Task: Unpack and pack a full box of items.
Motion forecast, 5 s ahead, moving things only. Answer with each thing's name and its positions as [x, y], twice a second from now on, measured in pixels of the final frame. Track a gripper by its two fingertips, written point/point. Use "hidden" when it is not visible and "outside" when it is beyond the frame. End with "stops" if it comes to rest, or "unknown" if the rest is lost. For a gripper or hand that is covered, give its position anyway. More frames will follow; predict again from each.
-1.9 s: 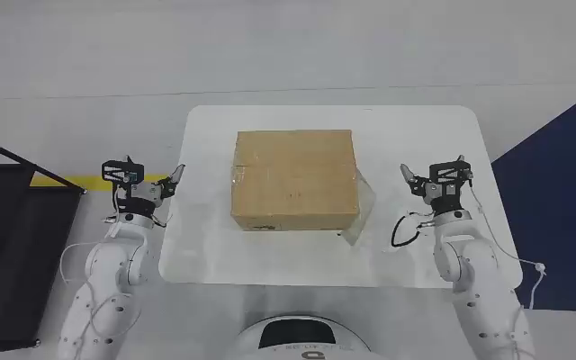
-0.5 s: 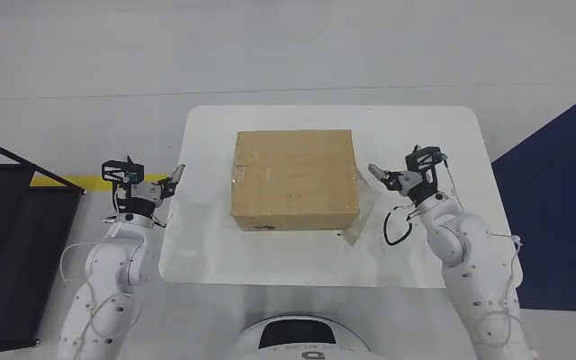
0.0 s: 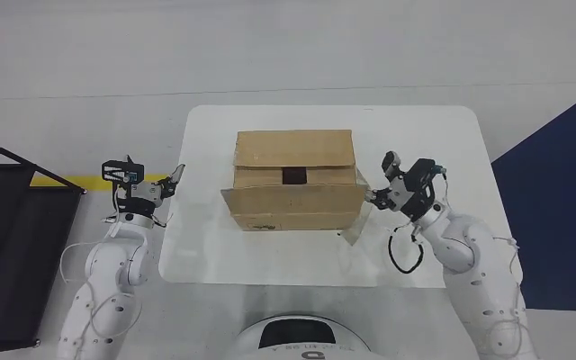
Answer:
robot's left gripper: [125, 158]/[185, 166] [125, 158]/[185, 166] [125, 158]/[185, 166] [125, 158]/[185, 166] [125, 158]/[185, 166] [125, 158]/[185, 166] [125, 158]/[185, 166] [125, 154]/[186, 164] [237, 128]/[275, 174] [282, 145]/[302, 193] [307, 112]/[340, 164]
robot's right gripper: [349, 191]/[381, 155] [336, 235]/[360, 186] [345, 225]/[375, 178] [338, 204]/[368, 163] [332, 178]/[370, 145] [333, 127]/[378, 103] [329, 118]/[370, 103] [357, 154]/[395, 127] [359, 181]/[396, 157] [356, 187]/[394, 163] [346, 191]/[379, 163]

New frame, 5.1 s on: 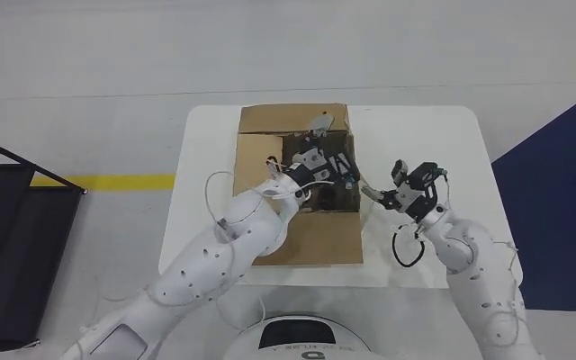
robot's left gripper: [321, 111]/[351, 165] [368, 126]/[384, 178] [203, 66]/[263, 103] [145, 132]/[204, 152] [145, 138]/[203, 157] [145, 138]/[203, 157] [145, 138]/[203, 157] [80, 147]/[148, 148] [161, 139]/[215, 161] [168, 144]/[220, 164] [168, 144]/[220, 164]
robot's right gripper: [359, 190]/[391, 163] [470, 210]/[512, 194] [434, 181]/[489, 147] [352, 142]/[403, 103] [307, 185]/[338, 137] [280, 202]/[300, 156] [242, 176]/[270, 129] [215, 194]/[235, 145] [219, 179]/[245, 125] [251, 188]/[277, 133] [254, 205]/[275, 153]

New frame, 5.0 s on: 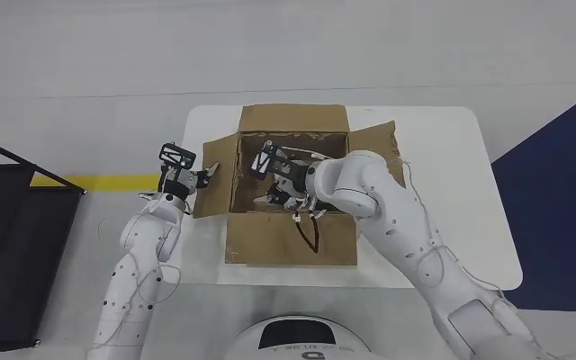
dark cylinder: hidden hidden hidden [325, 197] [325, 197] [328, 197] [328, 197] [318, 178] [358, 145] [438, 152] [447, 202]
robot's right gripper: [254, 205]/[275, 153] [256, 211]/[277, 160] [256, 210]/[278, 160] [296, 202]/[319, 158] [312, 196]/[324, 166] [329, 199]/[338, 176] [328, 198]/[333, 181] [316, 176]/[316, 176] [337, 122]/[337, 121] [504, 170]/[505, 170] [470, 218]/[471, 218]

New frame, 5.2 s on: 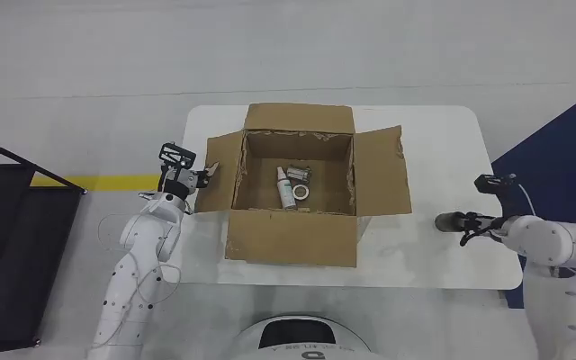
dark cylinder: [450, 222] [440, 218] [438, 215] [436, 213] [436, 213] [436, 213] hidden hidden hidden hidden hidden
silver flanged metal part: [298, 174] [298, 174] [298, 174] [298, 174] [298, 174] [298, 174] [298, 174] [297, 174] [295, 170] [291, 162] [315, 165]
robot's right gripper: [463, 220]/[464, 220] [453, 216]/[453, 216] [439, 209]/[459, 209] [413, 173]/[443, 160] [317, 177]/[340, 142] [300, 197]/[324, 147] [284, 198]/[295, 152] [289, 188]/[299, 156] [294, 183]/[300, 166] [283, 164]/[290, 147] [321, 147]/[331, 135]

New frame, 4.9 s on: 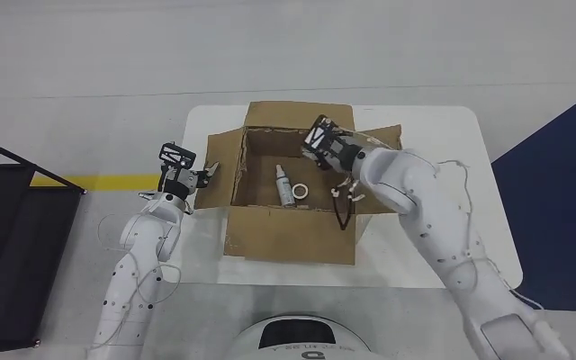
silver flanged metal part: [314, 157] [319, 197] [319, 197] [319, 197] [319, 197] [319, 196] [316, 187] [308, 161] [352, 145] [425, 161] [432, 170]
robot's right gripper: [303, 152]/[316, 133] [399, 146]/[400, 146] [323, 167]/[332, 156] [301, 200]/[313, 170] [309, 214]/[320, 172] [310, 206]/[321, 173] [310, 195]/[318, 176] [293, 164]/[300, 151] [349, 114]/[367, 105] [432, 154]/[450, 154] [432, 154]/[451, 154]

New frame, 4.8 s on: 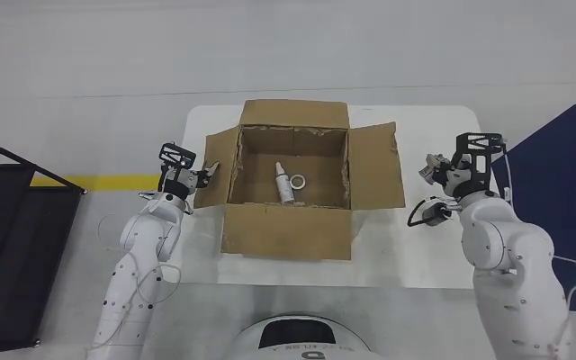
silver flanged metal part: [432, 170] [432, 170] [432, 170] [432, 170] [432, 172] [430, 181] [428, 185] stops
robot's right gripper: [432, 154]/[451, 154] [432, 154]/[451, 154] [432, 154]/[451, 154] [432, 154]/[451, 154] [432, 154]/[451, 154] [428, 167]/[443, 170] [428, 173]/[443, 177] [427, 176]/[441, 180] [420, 175]/[452, 184] [427, 157]/[470, 172] [428, 155]/[466, 167]

